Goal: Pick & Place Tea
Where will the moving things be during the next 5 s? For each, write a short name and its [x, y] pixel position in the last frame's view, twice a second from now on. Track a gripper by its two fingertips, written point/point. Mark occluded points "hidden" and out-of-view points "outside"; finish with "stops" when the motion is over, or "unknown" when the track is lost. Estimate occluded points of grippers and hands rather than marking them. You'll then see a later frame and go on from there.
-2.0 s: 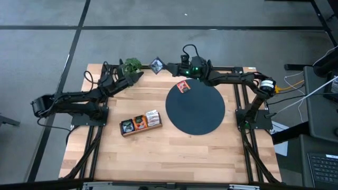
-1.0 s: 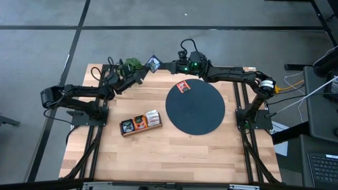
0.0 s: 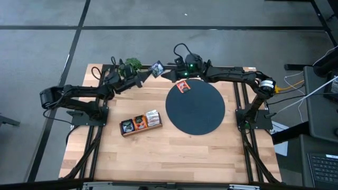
dark tea packet: [157, 69] [152, 92] [137, 117] [127, 129] [127, 127] stops
robot's left gripper: [152, 71]/[152, 71] [149, 91]/[149, 91] [133, 115]/[133, 115] [126, 126]/[126, 126] [127, 122]/[127, 122] [127, 123]/[127, 123] [130, 118]/[130, 121] [154, 92]/[154, 95] [160, 85]/[161, 87] stops
robot's right gripper: [161, 75]/[163, 74] [168, 92]/[169, 91] [169, 94]/[170, 93] [169, 94]/[170, 93] [169, 93]/[171, 92] [169, 94]/[171, 93] [170, 94]/[172, 93] [180, 92]/[183, 90] [180, 90]/[181, 89] [183, 87]/[183, 87] [183, 96]/[183, 96]

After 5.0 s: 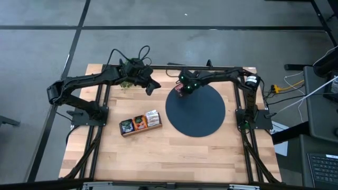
red-orange tea packet: [181, 90] [174, 102] [173, 102] [173, 102] [172, 103] [170, 103] [168, 103] [168, 102] [167, 102] [164, 97] [161, 85]
round dark blue mat: [195, 109] [194, 119] [194, 119] [194, 119] [193, 118] [192, 117] stops
robot's left gripper: [160, 85]/[161, 86] [161, 90]/[161, 91] [159, 92]/[160, 94] [160, 95]/[161, 96] [163, 92]/[164, 94] [162, 94]/[163, 95] [159, 99]/[162, 100] [161, 102]/[165, 103] [164, 102]/[165, 103] [161, 102]/[161, 102] [158, 86]/[158, 86]
robot's right gripper: [183, 96]/[183, 96] [174, 107]/[174, 107] [179, 103]/[180, 103] [178, 101]/[178, 101] [179, 105]/[179, 105] [177, 106]/[177, 106] [177, 105]/[177, 105] [176, 105]/[176, 105] [175, 105]/[175, 104] [173, 105]/[174, 105] [168, 100]/[170, 100]

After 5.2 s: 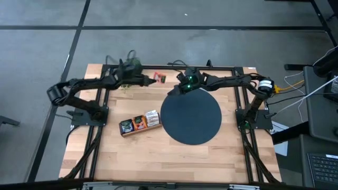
red-orange tea packet: [160, 78] [156, 76] [158, 78] [160, 80] [162, 91] [164, 101] [164, 101] [163, 101] [159, 98] [155, 89] [151, 79]
robot's left gripper: [157, 82]/[157, 82] [154, 80]/[154, 80] [155, 82]/[155, 82] [158, 83]/[158, 83] [158, 89]/[158, 89] [161, 95]/[161, 96] [165, 100]/[165, 100] [165, 101]/[165, 101] [159, 96]/[159, 96] [151, 86]/[151, 86] [149, 77]/[149, 77]
robot's right gripper: [167, 95]/[169, 94] [164, 83]/[165, 83] [163, 80]/[163, 80] [163, 82]/[163, 82] [167, 97]/[167, 97] [168, 103]/[168, 103] [168, 103]/[168, 103] [168, 103]/[168, 103] [167, 101]/[167, 100] [162, 93]/[162, 92] [160, 88]/[160, 87]

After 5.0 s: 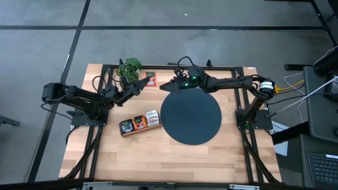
red-orange tea packet: [151, 79] [154, 79] [158, 81] [159, 88] [161, 96] [161, 98] [161, 98] [161, 102] [151, 109] [139, 122] [139, 123]
robot's left gripper: [149, 77]/[149, 77] [157, 77]/[157, 77] [158, 79]/[158, 80] [161, 84]/[160, 85] [158, 91]/[157, 92] [160, 93]/[160, 94] [160, 96]/[160, 96] [160, 99]/[160, 99] [151, 107]/[151, 107] [140, 118]/[141, 118] [137, 120]/[137, 120]
robot's right gripper: [160, 88]/[160, 87] [159, 86]/[159, 85] [159, 87]/[159, 87] [161, 95]/[161, 95] [165, 102]/[165, 102] [165, 104]/[165, 104] [165, 104]/[165, 104] [166, 105]/[166, 103] [168, 105]/[168, 104] stops

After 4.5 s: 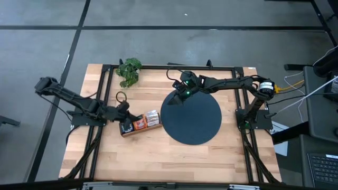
robot's left gripper: [140, 119]/[140, 119] [137, 120]/[137, 120] [138, 120]/[138, 120] [140, 123]/[140, 123] [140, 123]/[140, 125] [141, 122]/[141, 125] [142, 115]/[142, 118] [139, 110]/[138, 113] [138, 108]/[137, 111] [137, 107]/[137, 110] [138, 114]/[137, 117]
robot's right gripper: [168, 104]/[168, 103] [168, 103]/[168, 102] [167, 102]/[168, 101] [167, 102]/[168, 101] [167, 102]/[168, 101] [167, 101]/[167, 98] [186, 93]/[185, 91] [214, 104]/[212, 100] [218, 108]/[216, 104] [215, 111]/[214, 107] [211, 110]/[211, 106]

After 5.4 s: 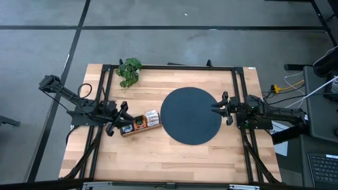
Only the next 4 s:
robot's left gripper: [136, 120]/[134, 123] [127, 124]/[125, 128] [122, 127]/[119, 130] [129, 125]/[127, 128] [131, 121]/[130, 124] stops

